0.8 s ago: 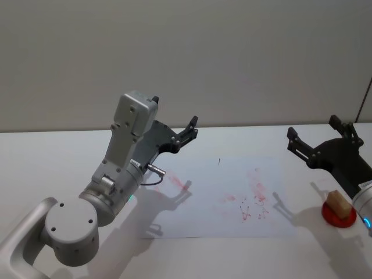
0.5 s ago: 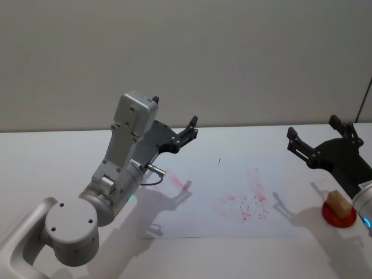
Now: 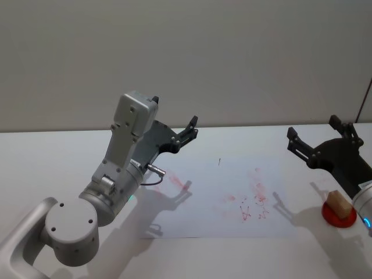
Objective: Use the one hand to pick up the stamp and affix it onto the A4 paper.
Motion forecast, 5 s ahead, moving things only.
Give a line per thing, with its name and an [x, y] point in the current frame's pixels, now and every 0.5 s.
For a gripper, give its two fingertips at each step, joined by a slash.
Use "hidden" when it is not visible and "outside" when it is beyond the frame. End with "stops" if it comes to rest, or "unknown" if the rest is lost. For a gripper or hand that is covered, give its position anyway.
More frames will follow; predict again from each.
wooden block stamp: [339, 205] [339, 205] [339, 205] [339, 205] [339, 205] [339, 205] [339, 205] [339, 205] [336, 204] [326, 197] [316, 189]
robot's right gripper: [290, 133]/[329, 121] [290, 133]/[329, 121] [290, 133]/[329, 121] [297, 140]/[336, 128] [322, 167]/[362, 157] [324, 188]/[364, 178] [324, 208]/[362, 197] [319, 211]/[350, 200] [325, 209]/[340, 204] [328, 208]/[336, 205] [309, 192]/[317, 189]

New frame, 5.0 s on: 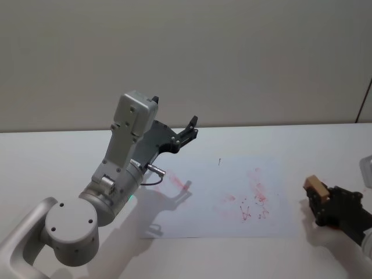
wooden block stamp: [316, 189] [281, 191] [252, 196] [247, 207] [250, 212] [248, 203] [267, 189] [300, 177] [328, 169] [333, 181] [338, 192]
robot's right gripper: [309, 192]/[317, 189] [273, 186]/[280, 181] [245, 200]/[251, 195] [242, 213]/[248, 207] [245, 220]/[251, 215] [244, 217]/[250, 212] [247, 169]/[254, 165] [294, 157]/[301, 154] [321, 172]/[329, 169] [325, 184]/[332, 180] [333, 197]/[340, 193]

